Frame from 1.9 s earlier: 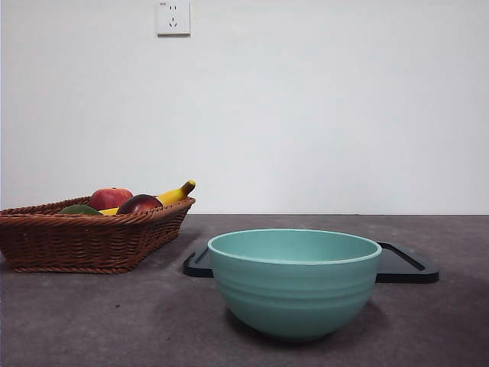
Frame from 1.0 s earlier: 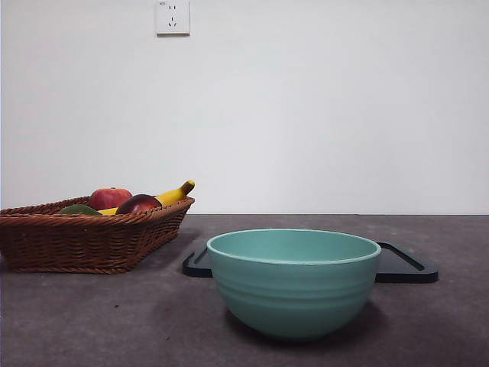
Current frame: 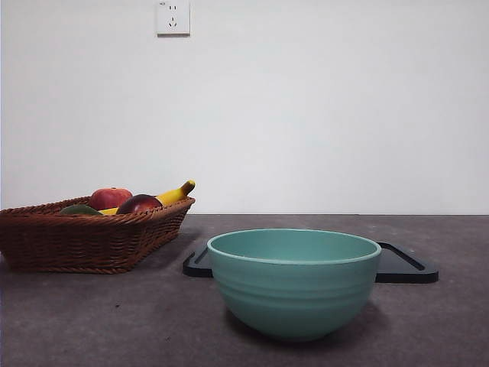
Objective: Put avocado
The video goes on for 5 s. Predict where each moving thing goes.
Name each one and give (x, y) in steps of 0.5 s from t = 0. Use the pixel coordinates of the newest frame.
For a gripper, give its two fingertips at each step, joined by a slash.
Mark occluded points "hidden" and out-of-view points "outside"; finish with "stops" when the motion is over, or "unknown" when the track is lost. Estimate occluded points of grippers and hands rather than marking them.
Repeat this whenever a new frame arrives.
green avocado: (80, 222) (80, 222) (80, 222) (80, 222) (80, 222) (80, 222) (80, 222) (75, 221) (109, 222) (109, 222) (105, 219)
left gripper: outside outside outside (0, 40)/(13, 14) (18, 113)/(75, 87) (40, 205)/(115, 184) (46, 254)/(122, 240) (57, 244)/(103, 234) (75, 198)/(116, 189) (72, 239)/(137, 228) (82, 243)/(133, 233)

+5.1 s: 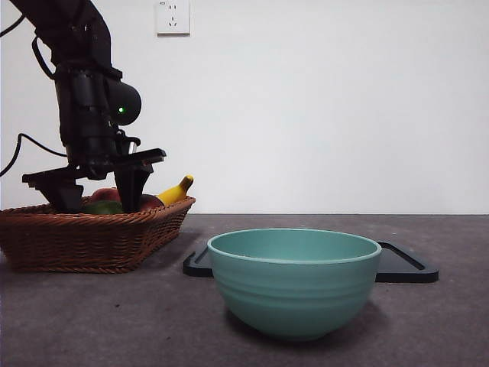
green avocado: (104, 219) (138, 109) (243, 106) (285, 160) (287, 241) (294, 278) (288, 278) stops
left gripper: (84, 242)/(131, 232) (118, 135)/(168, 120) (219, 143)/(284, 116) (255, 193)/(329, 178) (260, 273)/(329, 274) (266, 253)/(344, 240) (230, 54)/(303, 41) outside outside outside outside
right gripper: outside outside outside outside outside outside outside outside outside (388, 48)/(449, 112) (328, 207)/(390, 223)

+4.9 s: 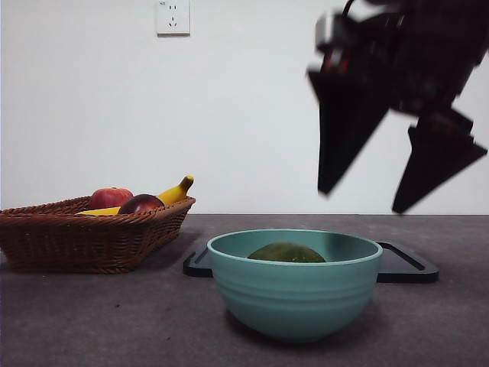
green avocado: (287, 278) (289, 276) (270, 198) (278, 218) (283, 229) stops
teal bowl: (294, 283) (298, 282) (274, 202) (281, 222) (286, 233) stops
right gripper: (324, 193)/(397, 213) (343, 258)/(363, 260) (321, 199)/(328, 199) (322, 215)/(328, 215) (303, 221)/(349, 228) outside outside outside outside outside outside

